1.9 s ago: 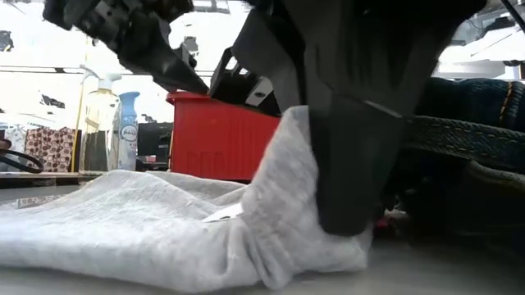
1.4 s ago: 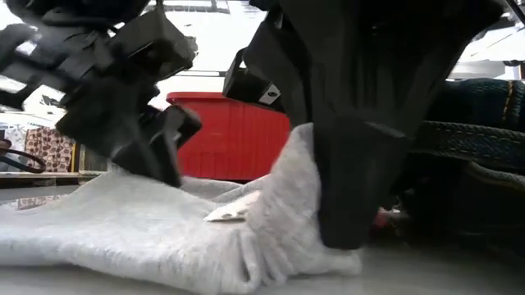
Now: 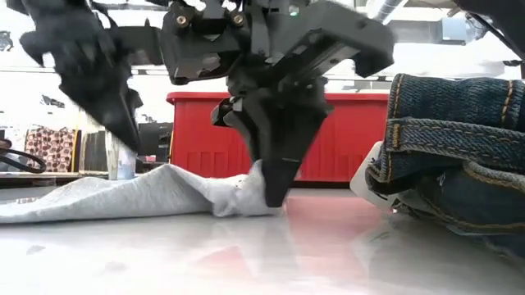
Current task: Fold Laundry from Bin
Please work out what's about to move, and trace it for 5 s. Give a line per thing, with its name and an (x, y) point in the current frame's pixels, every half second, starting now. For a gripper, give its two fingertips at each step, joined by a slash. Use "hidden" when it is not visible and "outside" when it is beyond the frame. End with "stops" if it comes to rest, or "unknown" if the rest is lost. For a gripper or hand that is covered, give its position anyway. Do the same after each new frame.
light grey garment: (144, 194) (143, 192) (139, 188) (138, 188) (159, 168) (190, 158) (211, 155) (221, 152) (231, 149) (226, 152) (197, 180)
robot's left gripper: (139, 145)/(134, 141) (21, 87)/outside (30, 156)/outside (33, 210)/outside (10, 203)/(7, 203) (117, 113)/(117, 113) (154, 118)/(154, 118) (146, 125)/(146, 125) (139, 123)/(139, 123) (149, 113)/(149, 113) (135, 113)/(135, 113)
robot's right gripper: (268, 206)/(263, 205) (249, 199)/(245, 199) (231, 190)/(229, 191) (223, 187)/(221, 189) (225, 161)/(224, 164) (213, 105)/(214, 108) (252, 116)/(253, 118) (284, 107)/(284, 108) (297, 101)/(299, 102) (320, 89)/(329, 92) (289, 59)/(302, 65)

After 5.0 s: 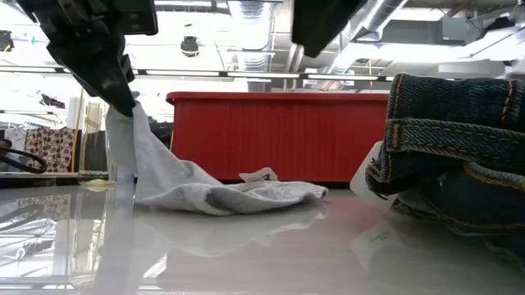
light grey garment: (197, 180) (193, 180) (191, 178) (192, 170) (200, 173) (209, 181) (211, 182) (210, 182) (210, 183) (209, 183) (214, 183)
robot's left gripper: (135, 113)/(135, 113) (121, 119)/(121, 119) (127, 114)/(127, 114) (155, 89)/(155, 89) (197, 107)/(197, 107) (212, 155)/(212, 155) (220, 152)/(220, 152) (231, 147)/(235, 145) (187, 159)/(193, 157) (180, 168)/(181, 168) (171, 182)/(171, 182)
robot's right gripper: (289, 59)/(302, 65) (273, 143)/(273, 143) (271, 159)/(271, 159) (270, 202)/(270, 202) (271, 207)/(272, 207) (274, 209)/(274, 209) (275, 212)/(275, 212) (276, 213)/(276, 213) (276, 213)/(276, 213) (272, 211)/(272, 211) (256, 109)/(257, 113)

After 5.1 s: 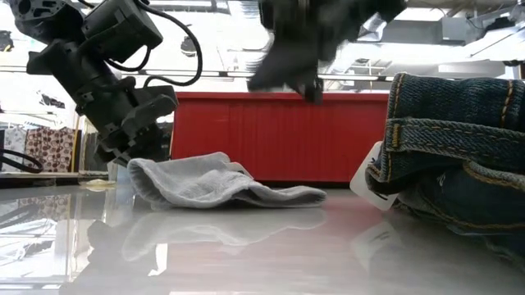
light grey garment: (215, 183) (215, 183) (215, 183) (215, 184) (217, 184) (229, 181) (245, 174) (252, 171) (258, 168) (262, 168) (265, 169)
robot's left gripper: (172, 181)/(172, 181) (177, 177)/(177, 177) (176, 178)/(176, 178) (176, 178)/(176, 178) (176, 178)/(176, 178) (175, 178)/(175, 178) (170, 182)/(170, 182) (170, 169)/(170, 169) (188, 172)/(188, 172) (176, 208)/(176, 208) (165, 215)/(165, 215)
robot's right gripper: (240, 78)/(242, 85) (122, 99)/(150, 113) (125, 146)/(158, 145) (127, 142)/(162, 143) (135, 184)/(162, 178) (166, 146)/(167, 146) (220, 131)/(220, 131) (229, 129)/(229, 129) (228, 129)/(229, 129) (281, 124)/(281, 124) (318, 126)/(318, 126)

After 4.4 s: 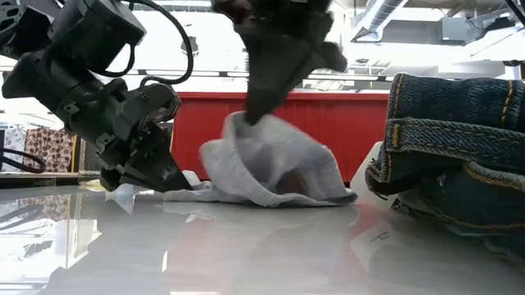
light grey garment: (262, 167) (265, 169) (268, 171) (270, 170) (268, 175) (260, 186) (253, 186) (245, 186) (242, 187) (238, 188) (230, 188)
robot's left gripper: (180, 205)/(180, 205) (168, 213)/(168, 213) (163, 217)/(163, 217) (162, 217)/(162, 217) (162, 217)/(162, 217) (166, 201)/(166, 201) (172, 174)/(172, 174) (188, 151)/(188, 151) (196, 184)/(196, 184) (164, 208)/(164, 208) (160, 204)/(160, 204)
robot's right gripper: (255, 126)/(255, 126) (309, 125)/(310, 125) (331, 126)/(331, 125) (347, 126)/(347, 124) (347, 109)/(348, 108) (271, 32)/(278, 47) (211, 153)/(222, 148) (235, 205)/(243, 194) (236, 207)/(240, 196) (250, 139)/(257, 136) (281, 68)/(301, 79)

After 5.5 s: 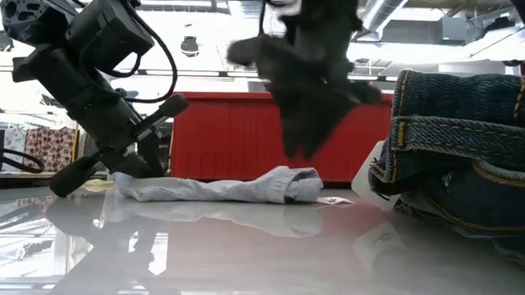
light grey garment: (223, 188) (217, 188) (215, 188) (212, 187) (211, 187) stops
robot's left gripper: (166, 188)/(166, 188) (165, 185)/(165, 185) (170, 175)/(170, 175) (188, 108)/(188, 108) (149, 131)/(149, 131) (153, 166)/(158, 164) (159, 175)/(167, 170) (158, 176)/(165, 172) (155, 182)/(161, 180) (154, 189)/(161, 186) (149, 188)/(149, 188)
robot's right gripper: (286, 161)/(303, 163) (277, 190)/(280, 190) (263, 158)/(265, 159) (226, 96)/(228, 99) (225, 107)/(233, 112) (235, 137)/(238, 139) (232, 169)/(233, 170) (233, 186)/(233, 187) stops

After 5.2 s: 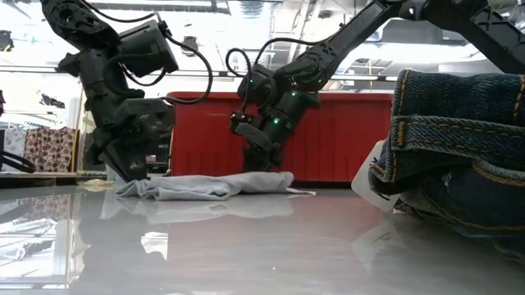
robot's left gripper: (141, 189)/(141, 189) (131, 181)/(131, 181) (135, 180)/(137, 180) (155, 141)/(158, 139) (177, 166)/(177, 166) (164, 203)/(164, 203) (158, 206)/(158, 206) (129, 214)/(129, 214) stops
robot's right gripper: (237, 186)/(237, 186) (237, 186)/(238, 186) (237, 186)/(238, 186) (237, 186)/(237, 186) (237, 186)/(237, 186) (245, 170)/(246, 171) (254, 151)/(251, 155) (246, 150)/(239, 155) (239, 149)/(231, 154) (245, 168)/(237, 171) (248, 193)/(241, 194)

